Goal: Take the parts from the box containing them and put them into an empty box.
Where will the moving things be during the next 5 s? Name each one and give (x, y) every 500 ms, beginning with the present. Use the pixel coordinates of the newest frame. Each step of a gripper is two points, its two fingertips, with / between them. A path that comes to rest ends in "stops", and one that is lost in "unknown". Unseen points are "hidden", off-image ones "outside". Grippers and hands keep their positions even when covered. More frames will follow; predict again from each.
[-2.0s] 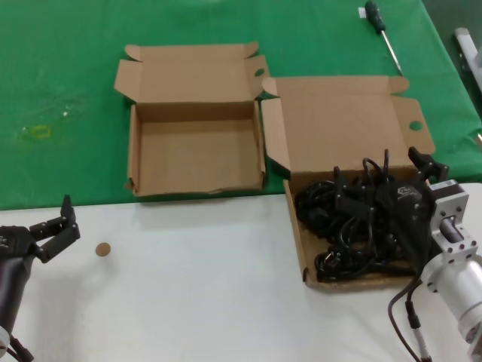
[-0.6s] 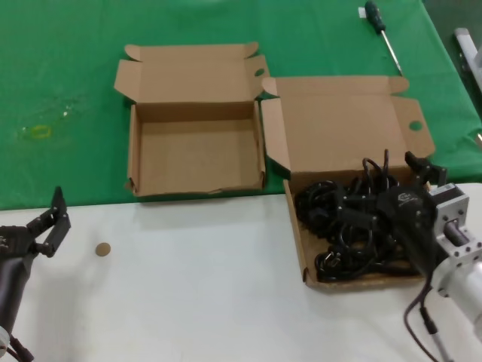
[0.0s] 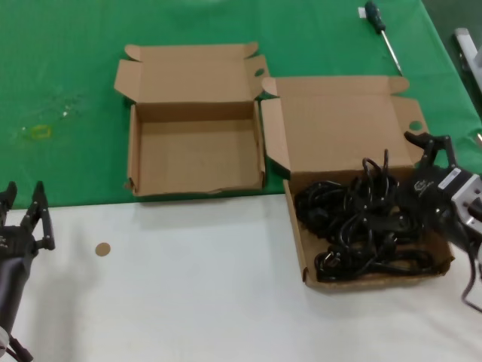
bundled black power cord: (361, 210) (361, 210) (361, 210) (361, 210) (361, 210) (361, 210) (358, 205) (359, 192) (353, 156) (299, 130) (237, 125)
robot's left gripper: (14, 189)/(43, 188) (23, 188)/(35, 187) stops
robot's right gripper: (355, 192)/(409, 136) (373, 216)/(392, 140) (384, 239)/(369, 164) (387, 234)/(358, 169) (380, 229)/(350, 173) (375, 220)/(350, 176) (367, 217)/(352, 191) (365, 202)/(359, 190) (365, 161)/(362, 148) (301, 138)/(299, 124) (224, 133)/(222, 120)

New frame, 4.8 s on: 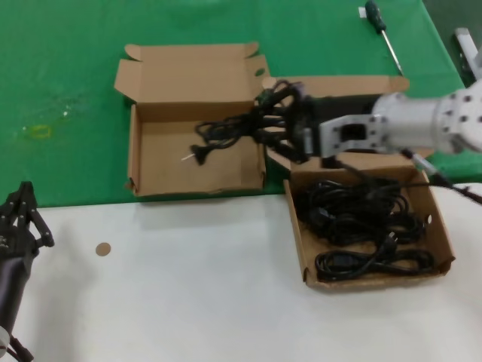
bundled black power cord: (245, 123) (225, 128) (205, 133) (199, 130) stops
robot's left gripper: (26, 187)/(32, 187) (26, 187)/(32, 187) (26, 187)/(32, 187) (26, 187)/(32, 187) (26, 187)/(32, 187) (26, 187)/(32, 187) (22, 188)/(36, 187) (7, 191)/(49, 189) outside/(61, 193) outside/(66, 195) outside/(68, 197)
robot's right gripper: (250, 132)/(249, 118) (208, 137)/(206, 125) (206, 141)/(204, 129) (208, 143)/(206, 125) (215, 148)/(210, 114) (224, 159)/(215, 96) (221, 164)/(221, 92) (222, 165)/(245, 94) (239, 163)/(282, 101) (272, 163)/(331, 117) (318, 168)/(387, 141)

